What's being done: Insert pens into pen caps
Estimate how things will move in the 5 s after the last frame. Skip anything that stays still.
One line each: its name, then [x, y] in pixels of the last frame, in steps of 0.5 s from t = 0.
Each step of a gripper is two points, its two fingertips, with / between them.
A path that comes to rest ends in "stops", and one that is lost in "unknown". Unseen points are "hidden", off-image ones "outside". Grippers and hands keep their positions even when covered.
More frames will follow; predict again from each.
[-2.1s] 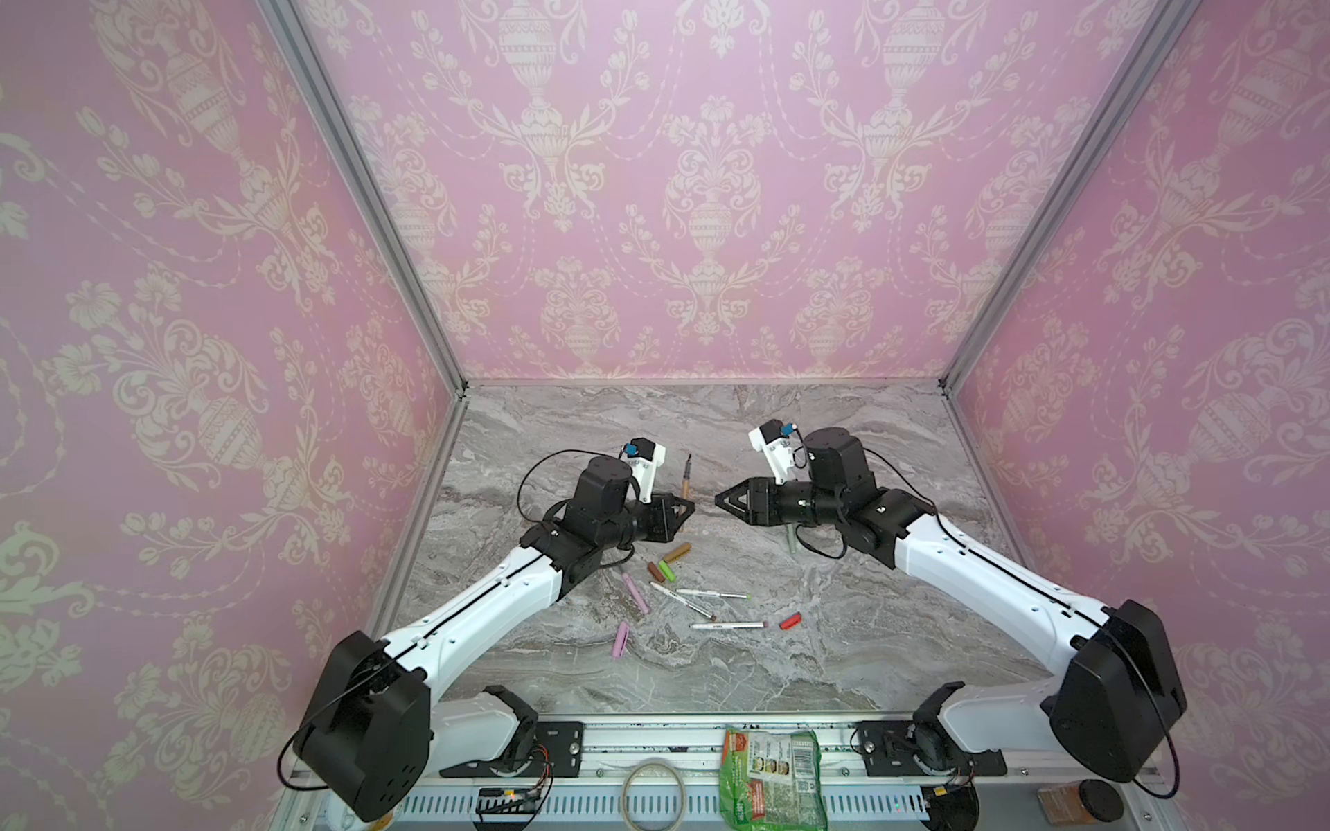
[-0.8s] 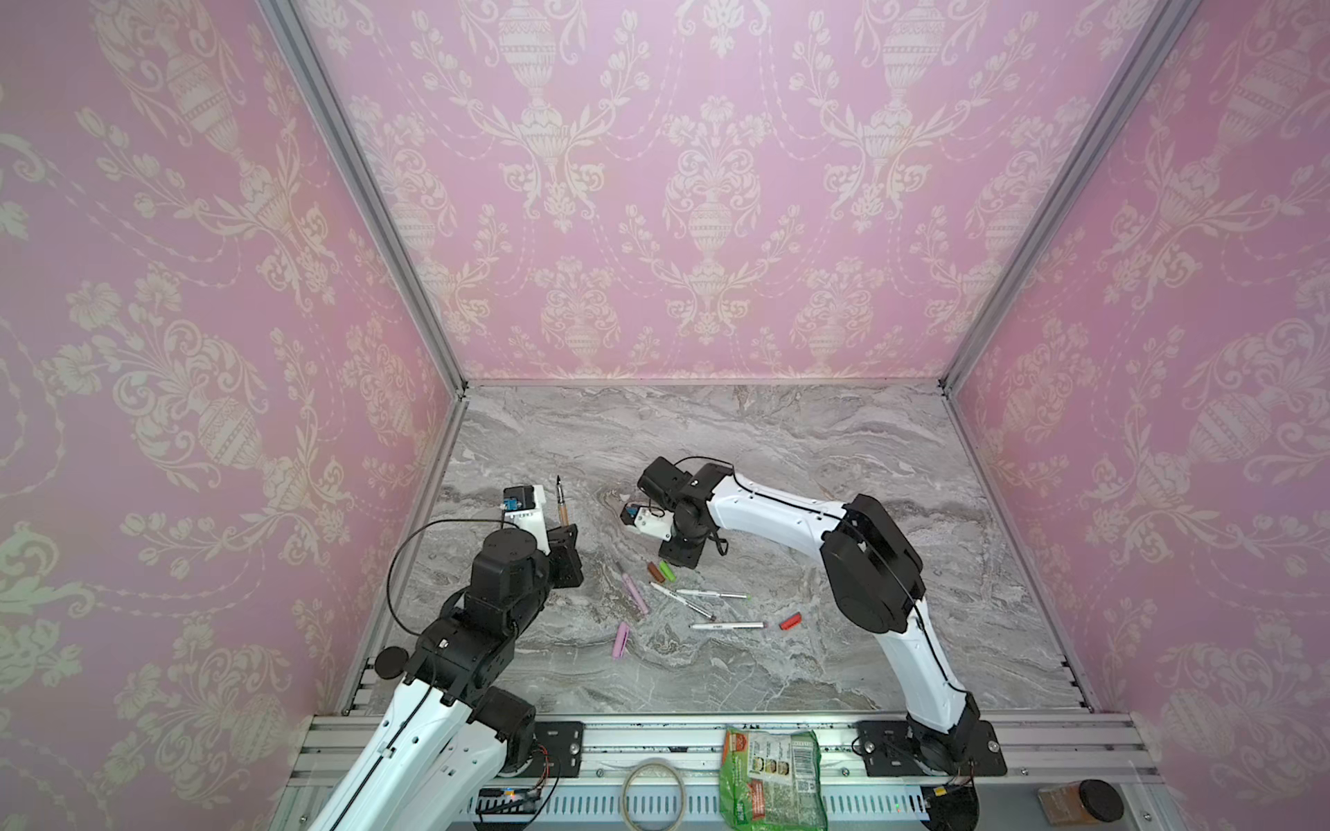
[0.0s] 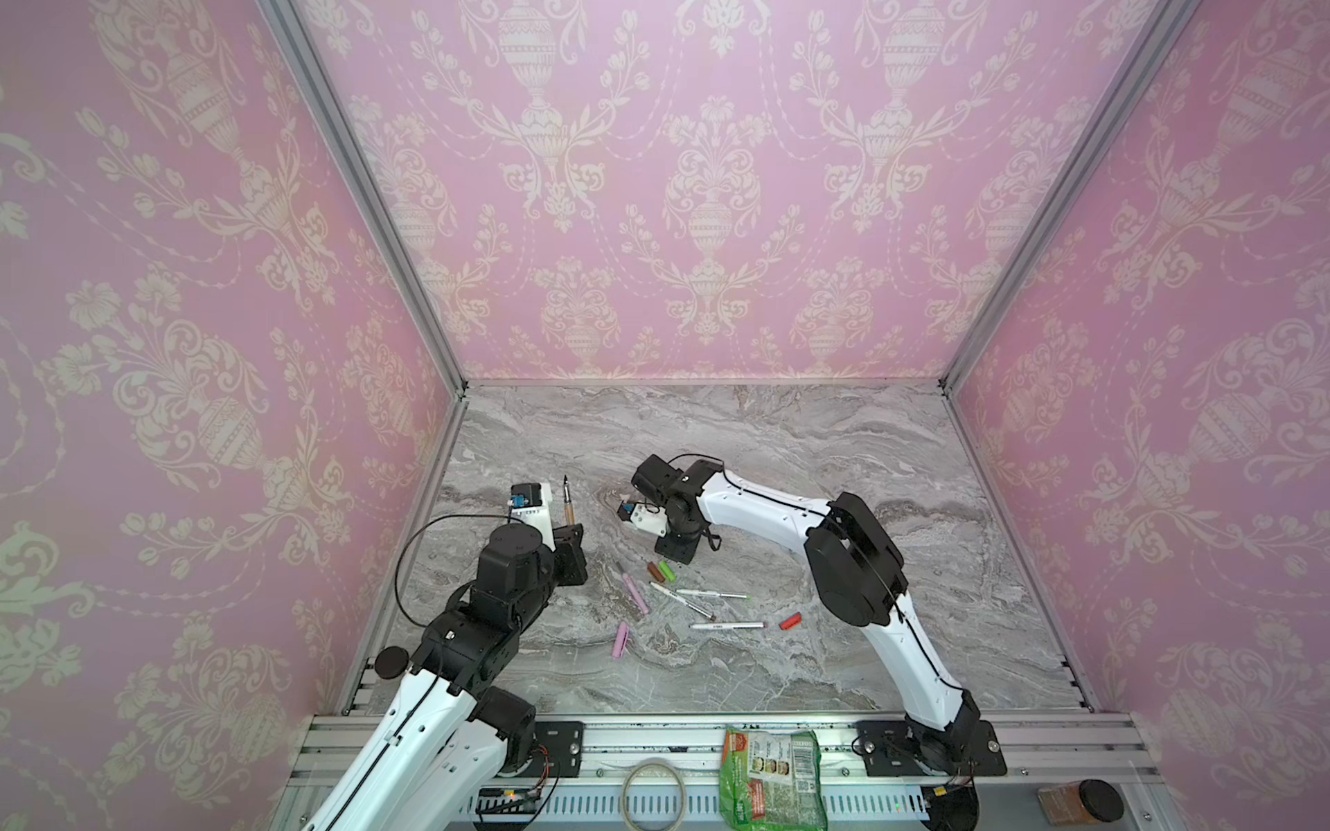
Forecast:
brown pen: [567, 503] [594, 503] [673, 511] [690, 512] [707, 513] [712, 513] [711, 513] [704, 513] [699, 504] [695, 494] [698, 488]
brown pen cap: hidden hidden [748, 467] [736, 471] [724, 475] [718, 479] [714, 488] [706, 497] [701, 487] [697, 475] [700, 466]
robot's left gripper: [575, 530]/[581, 529] [598, 531]/[603, 531] [674, 538]/[679, 539] [705, 547]/[709, 547] [713, 541]/[717, 542] [713, 539]/[718, 540] [712, 537]/[716, 537] [707, 534]/[712, 534] [705, 520]/[709, 521] [696, 508]/[701, 508] [704, 502]/[708, 503]
robot's right gripper: [675, 553]/[678, 544] [692, 535]/[695, 532] [748, 453]/[751, 455] [729, 456]/[731, 458] [722, 461]/[724, 463] [717, 465]/[719, 467] [713, 473]/[715, 475] [702, 485]/[706, 486] [698, 477]/[701, 478] [693, 470]/[696, 472] [701, 461]/[704, 462]

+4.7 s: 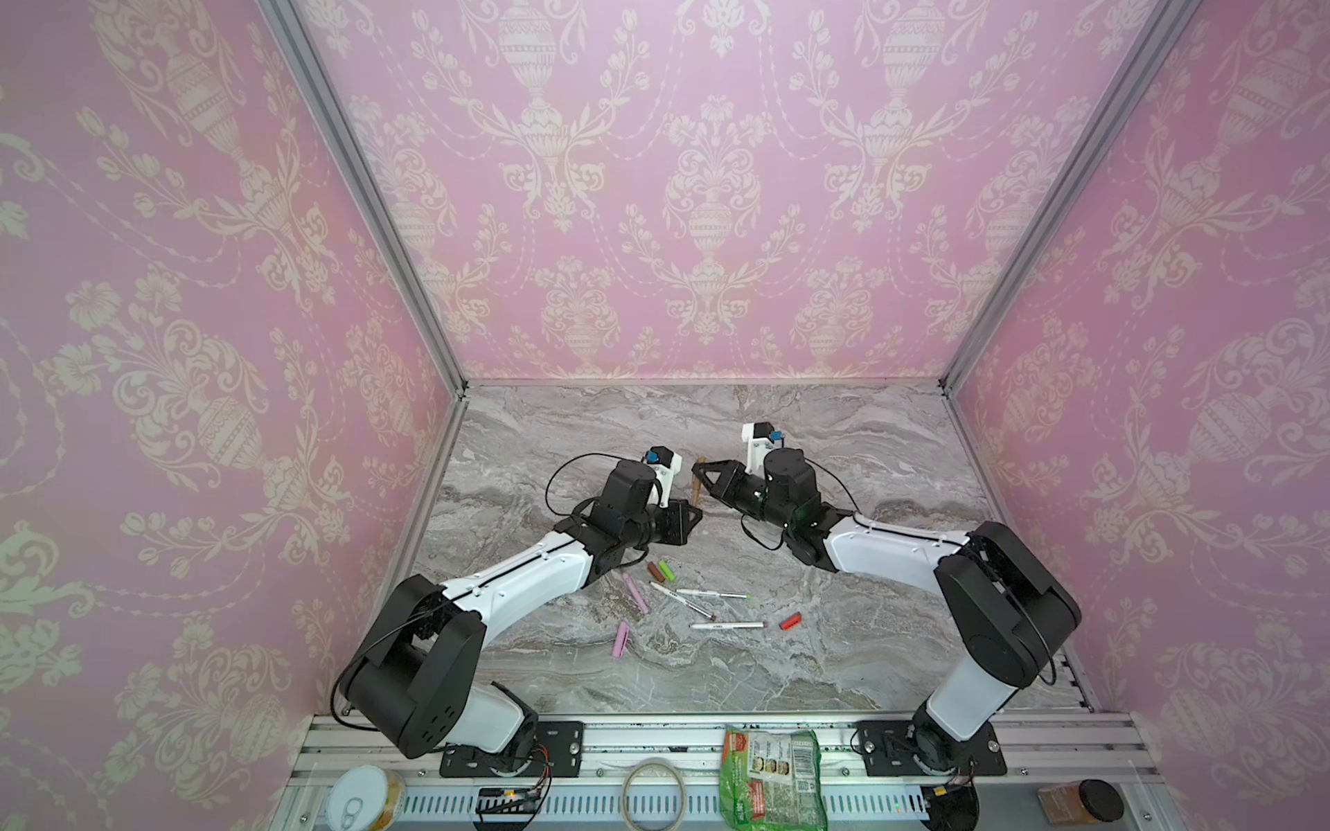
brown pen: [694, 492] [700, 486] [705, 482] [708, 482] [719, 483] [743, 493] [758, 522] stops
brown pen cap: [696, 474] [702, 462] [708, 455] [712, 455] [724, 455] [742, 451] hidden hidden hidden hidden [748, 501]
robot's left gripper: [696, 510]/[700, 511] [710, 500]/[714, 501] [711, 500]/[715, 501] [715, 502]/[719, 503] [716, 505]/[720, 506] [695, 507]/[724, 522] [664, 505]/[706, 528] [663, 511]/[705, 532] [660, 509]/[703, 530] [620, 504]/[665, 509] [607, 508]/[652, 508]
robot's right gripper: [692, 472]/[695, 474] [703, 461]/[709, 464] [699, 486]/[709, 490] [702, 484]/[709, 486] [705, 485]/[708, 486] [746, 482]/[750, 483] [753, 524]/[758, 525] [751, 524]/[755, 524] [748, 517]/[763, 518] [719, 534]/[735, 525] [707, 589]/[719, 572]

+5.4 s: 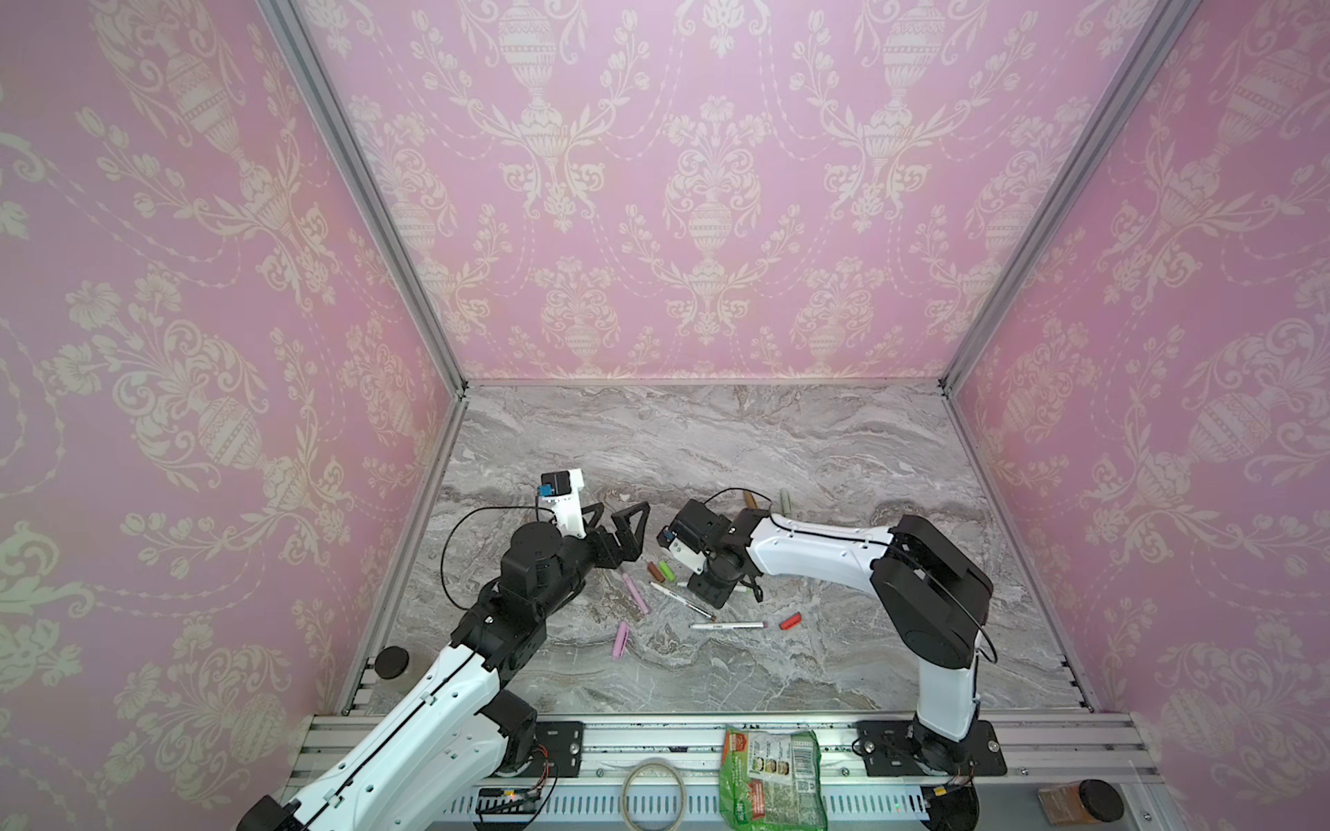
white pen: [711, 594] [711, 590] [718, 554] [721, 499] [717, 497] [719, 497] [679, 503] [637, 507] [594, 511] stops
robot's left gripper: [603, 507]/[647, 506] [601, 506]/[645, 505] [626, 508]/[666, 512] [700, 519]/[725, 525] [724, 515]/[732, 516] [726, 518]/[729, 519] [657, 523]/[662, 524] [601, 528]/[607, 528] stops
robot's right gripper: [705, 591]/[713, 578] [704, 585]/[706, 582] [726, 533]/[728, 531] [718, 492]/[720, 493] [714, 492]/[716, 492] [717, 492]/[722, 493] [701, 511]/[718, 508] [663, 563]/[681, 554] [662, 566]/[675, 559] stops

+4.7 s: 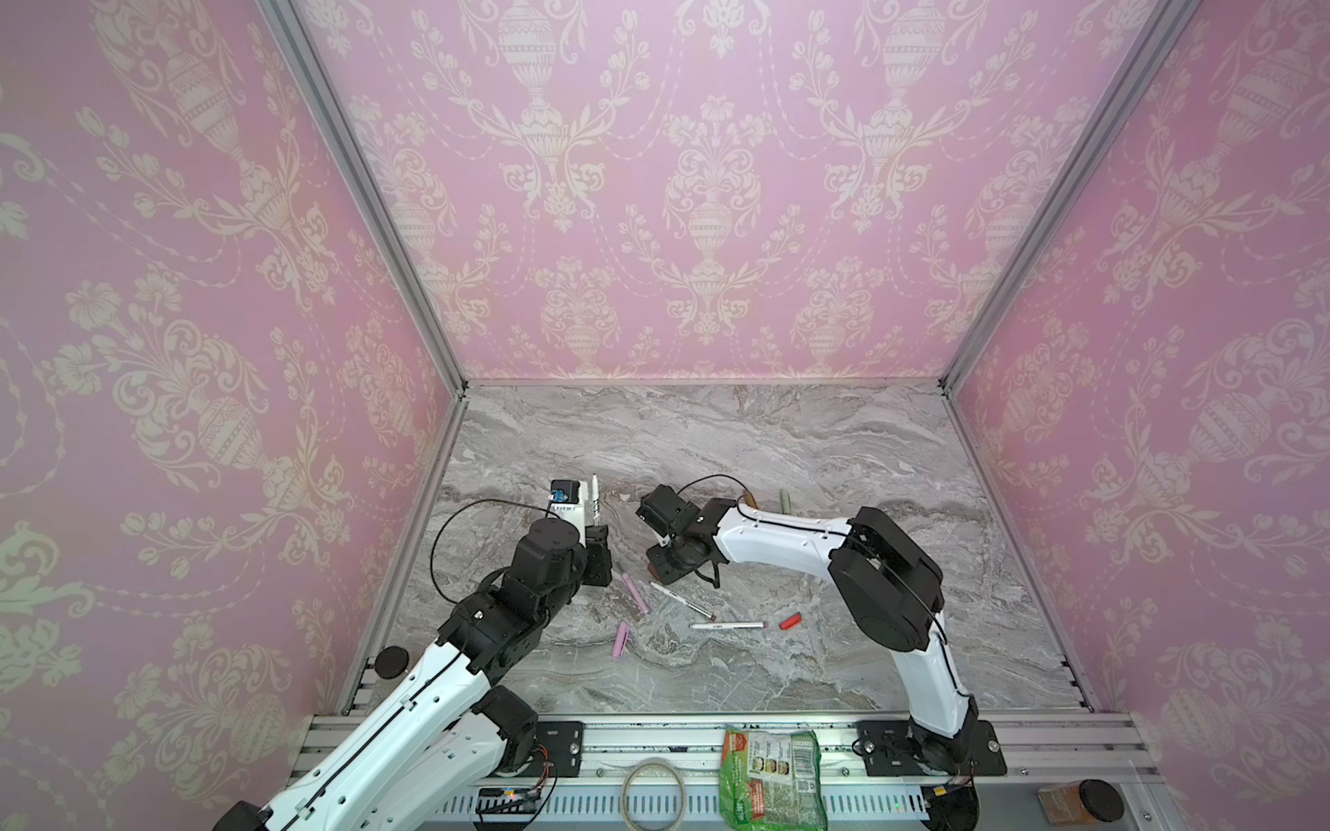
white pen: [594, 511] [609, 511] [662, 521] [712, 530] [725, 530] stops
robot's left gripper: [600, 530]/[606, 530] [613, 532]/[619, 533] [667, 543]/[672, 545] [719, 549]/[723, 551] [726, 551]/[731, 553] [727, 552]/[731, 554] [727, 552]/[732, 554] [728, 551]/[732, 553] [730, 548]/[734, 549] [731, 543]/[735, 544] [730, 535]/[735, 537]
robot's right gripper: [665, 566]/[669, 564] [679, 549]/[683, 548] [745, 487]/[748, 489] [740, 473]/[743, 474] stops

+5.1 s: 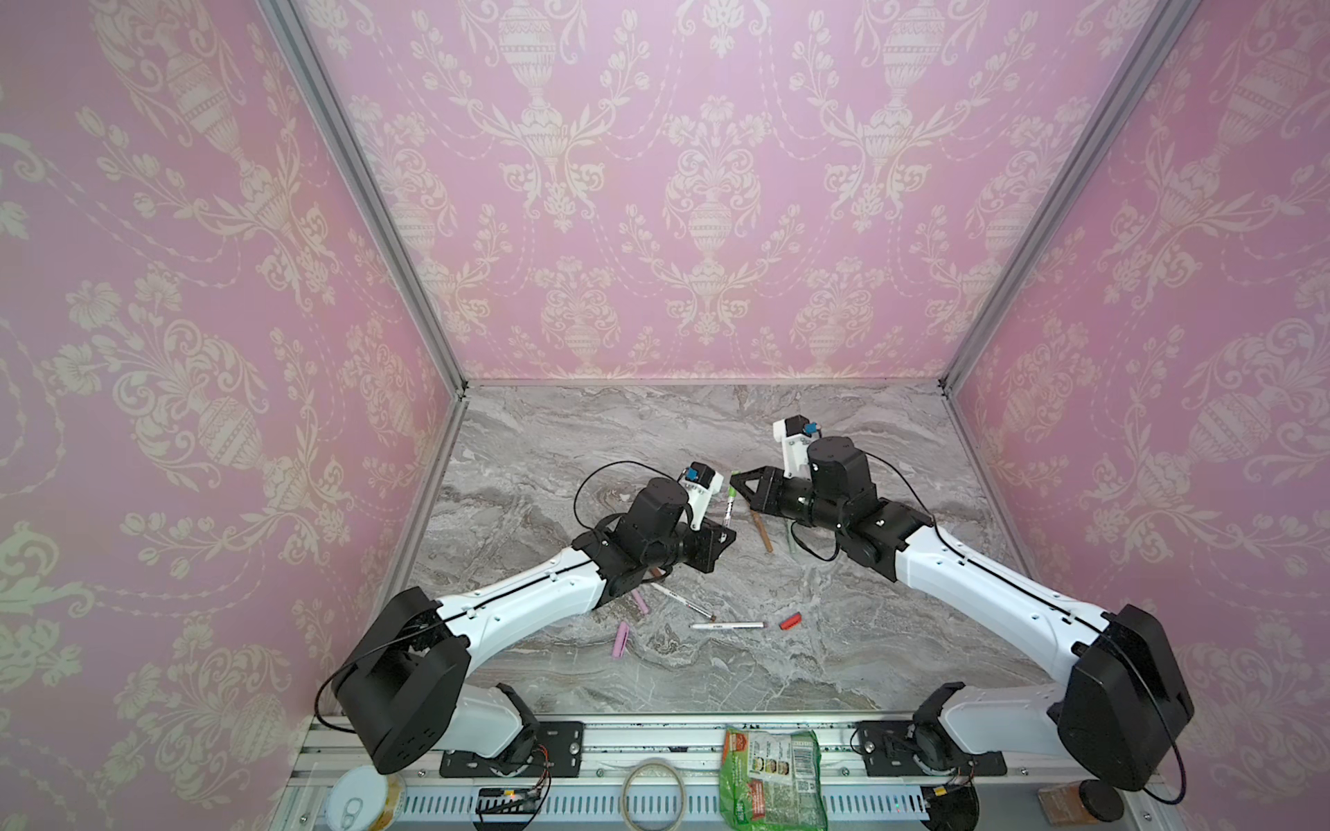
white pen: [725, 519] [716, 516] [710, 507] [704, 488] [702, 470] [704, 479] [705, 486] [705, 490] [708, 485] [727, 480] [730, 507]
green pen cap: [731, 488] [722, 487] [718, 476] [711, 455] [707, 437] [708, 446] [709, 453] [709, 457] [714, 452] [735, 444] hidden
robot's left gripper: [730, 534]/[734, 536] [721, 530]/[725, 532] [713, 514]/[718, 516] [706, 490]/[710, 492] [711, 470]/[716, 472] [711, 503]/[715, 505] [711, 503]/[715, 505] [712, 508]/[716, 509] [713, 510]/[717, 512] [676, 517]/[712, 535] [650, 517]/[694, 531]
robot's right gripper: [731, 481]/[734, 481] [721, 482]/[723, 483] [717, 472]/[719, 473] [702, 487]/[703, 487] [722, 494]/[727, 496] [718, 476]/[732, 479] [707, 486]/[719, 488] [710, 475]/[723, 476] [698, 492]/[701, 492] [725, 467]/[728, 468] [724, 515]/[727, 515]

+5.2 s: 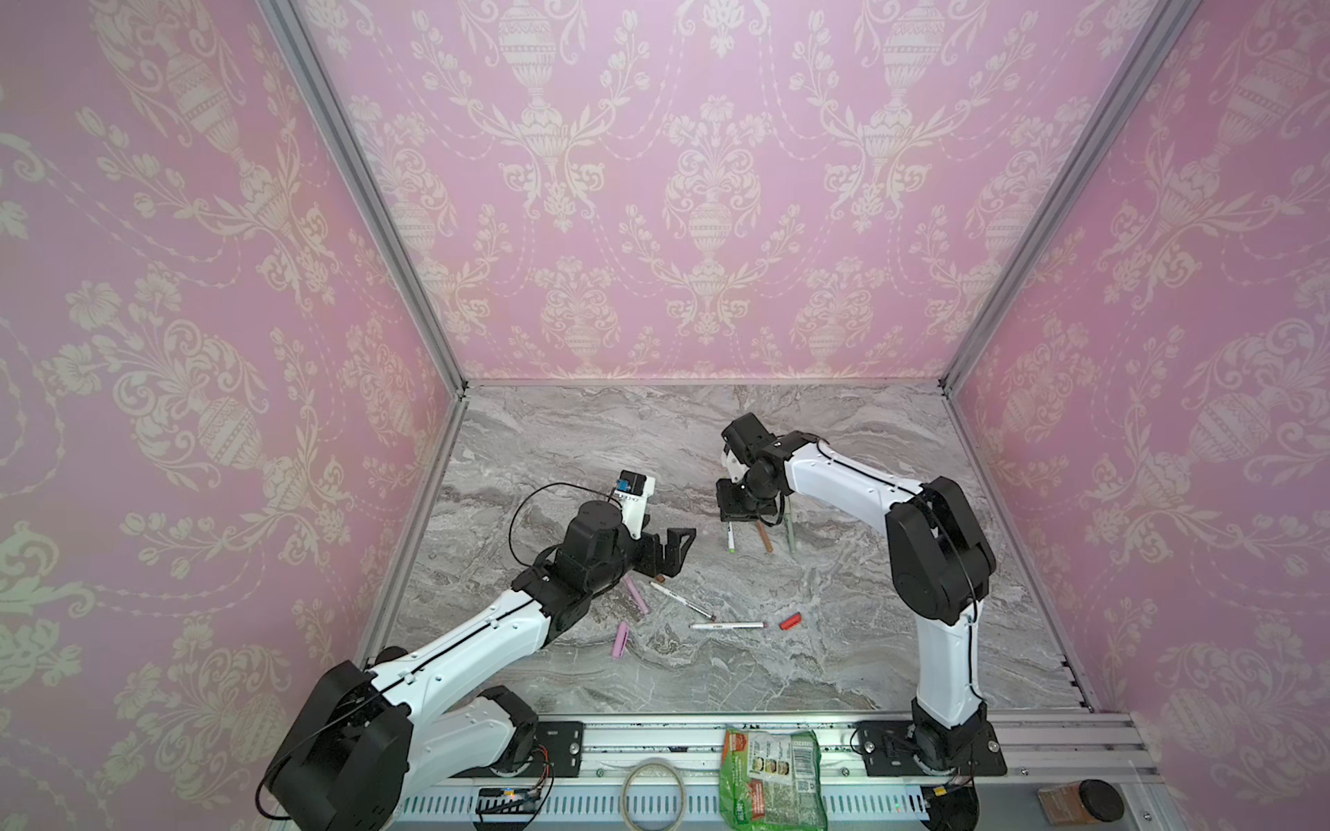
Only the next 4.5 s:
robot's left gripper: [650, 519]/[694, 533] [651, 514]/[696, 527] [652, 514]/[696, 525] [644, 510]/[690, 521] [611, 503]/[656, 505] [605, 513]/[651, 511] [606, 511]/[652, 508] [610, 510]/[655, 507] [612, 511]/[656, 508] [591, 515]/[637, 509]
robot's right gripper: [724, 517]/[728, 517] [731, 525]/[734, 525] [732, 527]/[739, 527] [726, 508]/[736, 507] [704, 512]/[715, 508] [710, 536]/[724, 531] [718, 530]/[723, 528] [730, 525]/[733, 524] [729, 527]/[744, 524] [687, 530]/[705, 524]

